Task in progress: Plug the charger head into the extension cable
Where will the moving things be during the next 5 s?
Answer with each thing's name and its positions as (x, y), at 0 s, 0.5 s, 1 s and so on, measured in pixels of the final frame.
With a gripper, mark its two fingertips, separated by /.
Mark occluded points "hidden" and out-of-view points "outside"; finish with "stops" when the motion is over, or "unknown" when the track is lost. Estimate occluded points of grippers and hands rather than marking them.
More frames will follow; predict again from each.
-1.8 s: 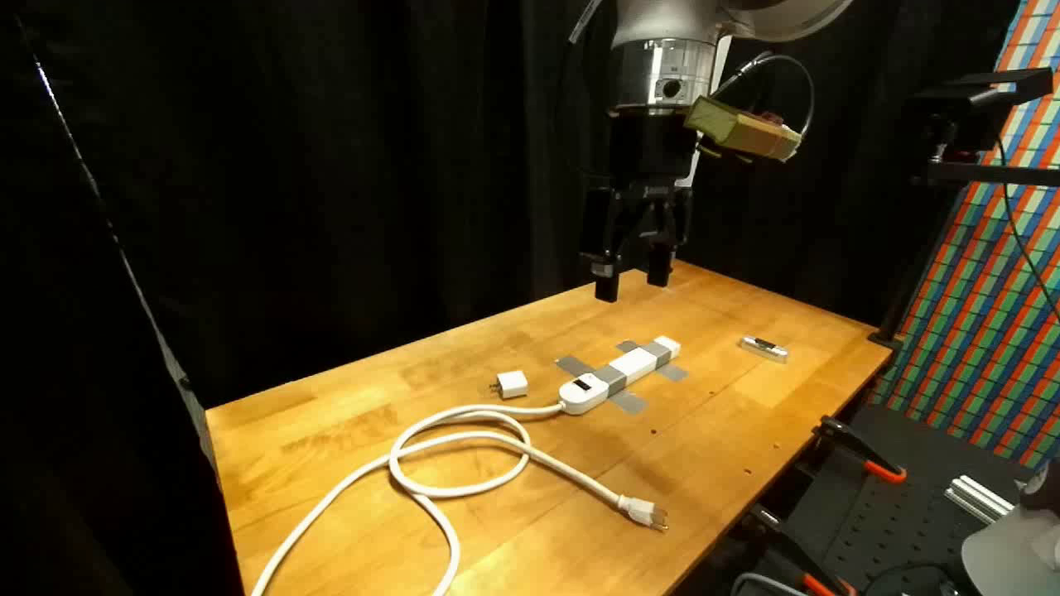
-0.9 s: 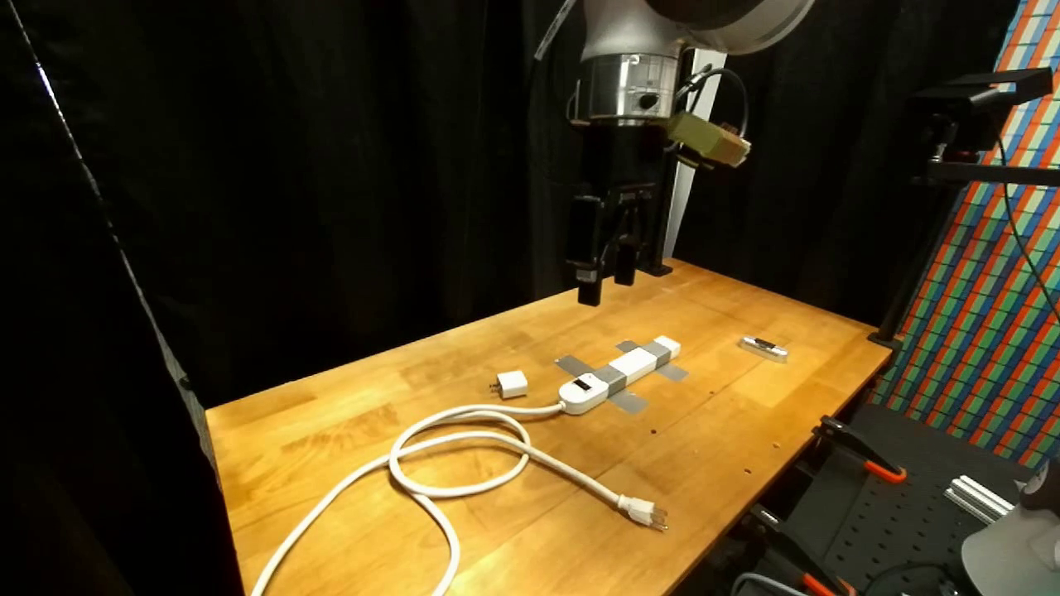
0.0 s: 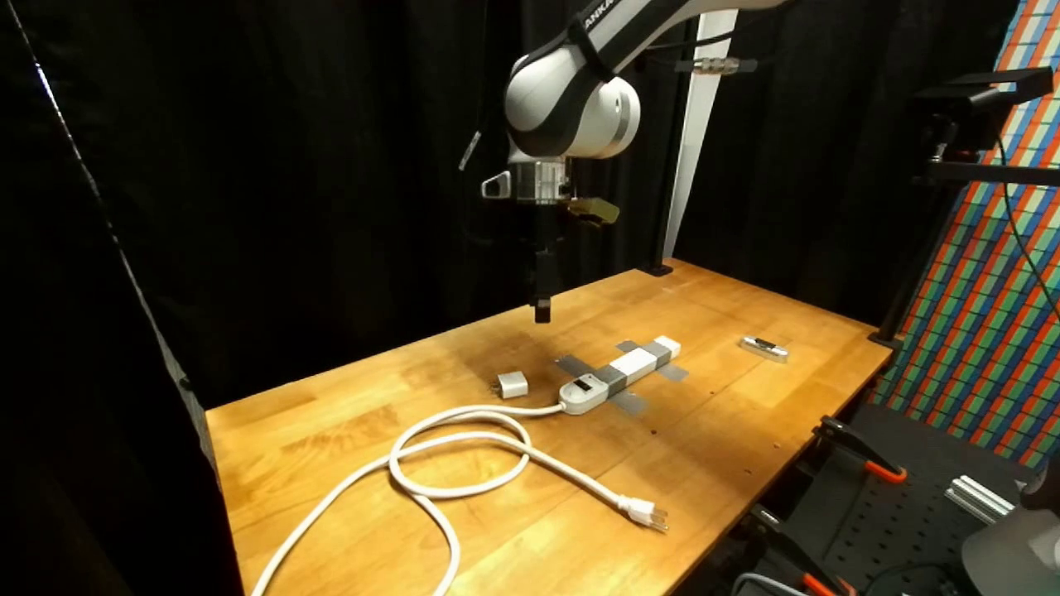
gripper: (537, 306)/(544, 322) (519, 326)/(531, 342) (524, 332)/(535, 347) (517, 327)/(525, 352) (516, 348)/(531, 373) (531, 354)/(550, 371) (514, 363)/(530, 386) (513, 376)/(533, 399) (515, 384)/(529, 400) (505, 362)/(518, 388) (511, 371)/(516, 404)

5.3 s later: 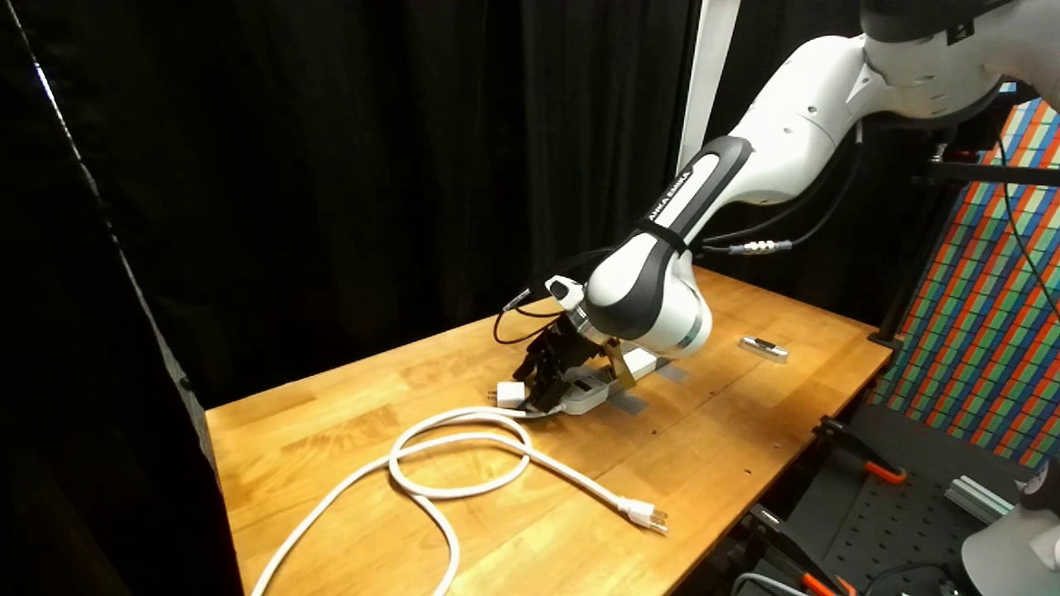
white charger head: (510, 394) (509, 389) (509, 385) (509, 381) (511, 377) (512, 374) (512, 374) (510, 373) (508, 368) (513, 366) (526, 335)
gripper: (515, 380)/(517, 414) (511, 387)/(511, 410) (510, 385)/(510, 404) (533, 364)/(534, 382) (540, 350)/(544, 371) (532, 351)/(545, 375) (510, 359)/(521, 387) (512, 360)/(522, 385) (517, 365)/(523, 378) (522, 365)/(528, 377) (534, 332)/(539, 345)

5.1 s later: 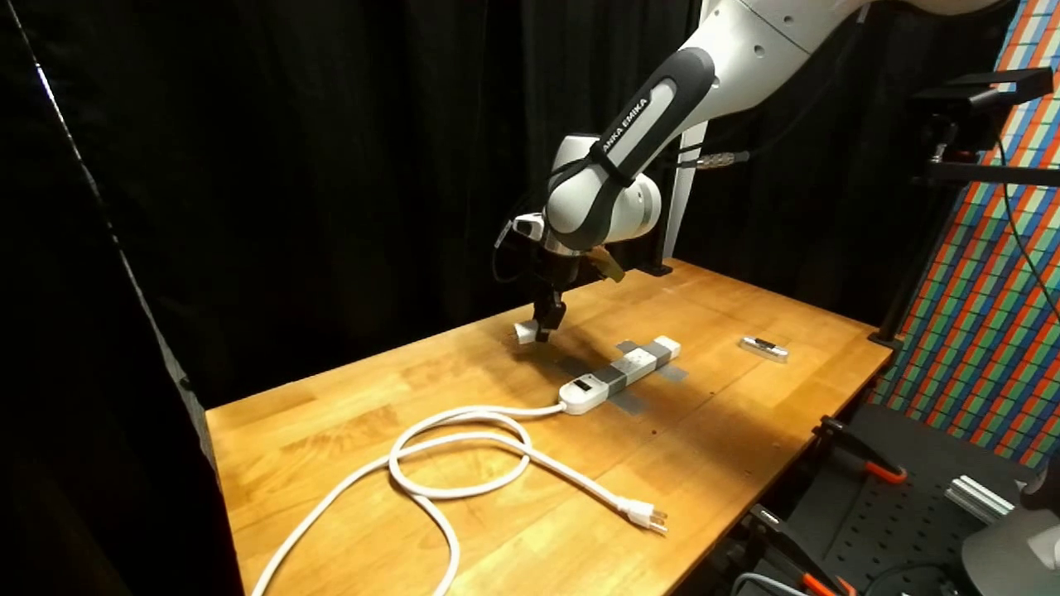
white charger head: (528, 331) (558, 317) (593, 325) (629, 335) (646, 346) (640, 340) (619, 328) (624, 329) (628, 331) (628, 342) (628, 349)
gripper: (537, 327)/(541, 341) (570, 306)/(572, 321) (622, 297)/(624, 314) (638, 308)/(646, 327) (646, 322)/(660, 337) (642, 315)/(657, 329) (612, 300)/(632, 313) (610, 298)/(631, 311) (618, 305)/(638, 317) (620, 314)/(640, 326) (624, 321)/(643, 332)

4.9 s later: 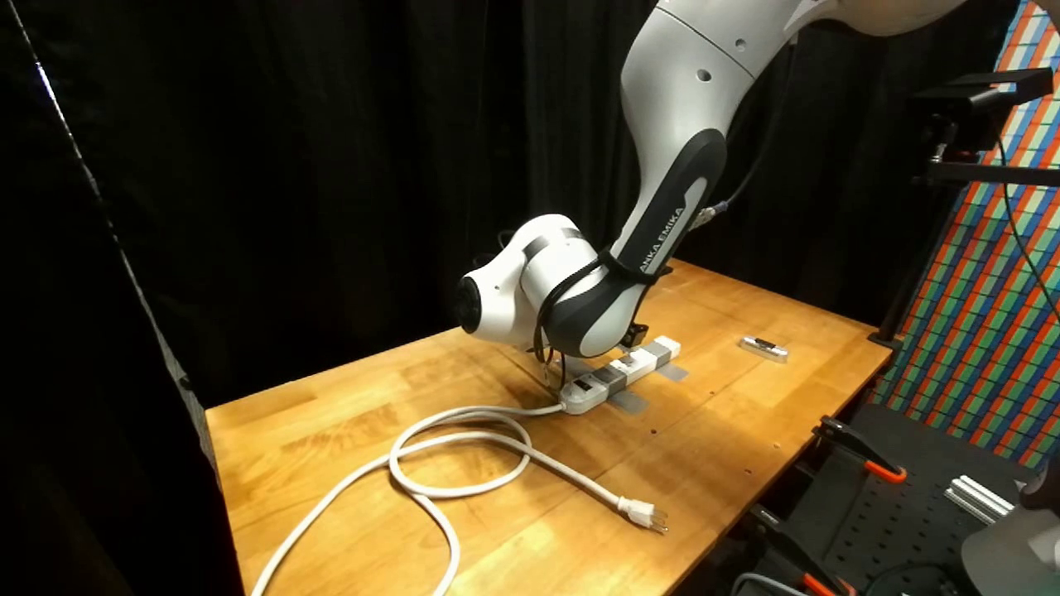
gripper: (623, 319)/(642, 329) (624, 325)/(643, 336) (621, 326)/(640, 336) (623, 328)/(641, 339) (623, 330)/(642, 340) (621, 332)/(641, 342) (624, 334)/(644, 345) (625, 335)/(645, 346) (619, 353)/(656, 374) (610, 351)/(647, 377) (580, 291)/(610, 323)

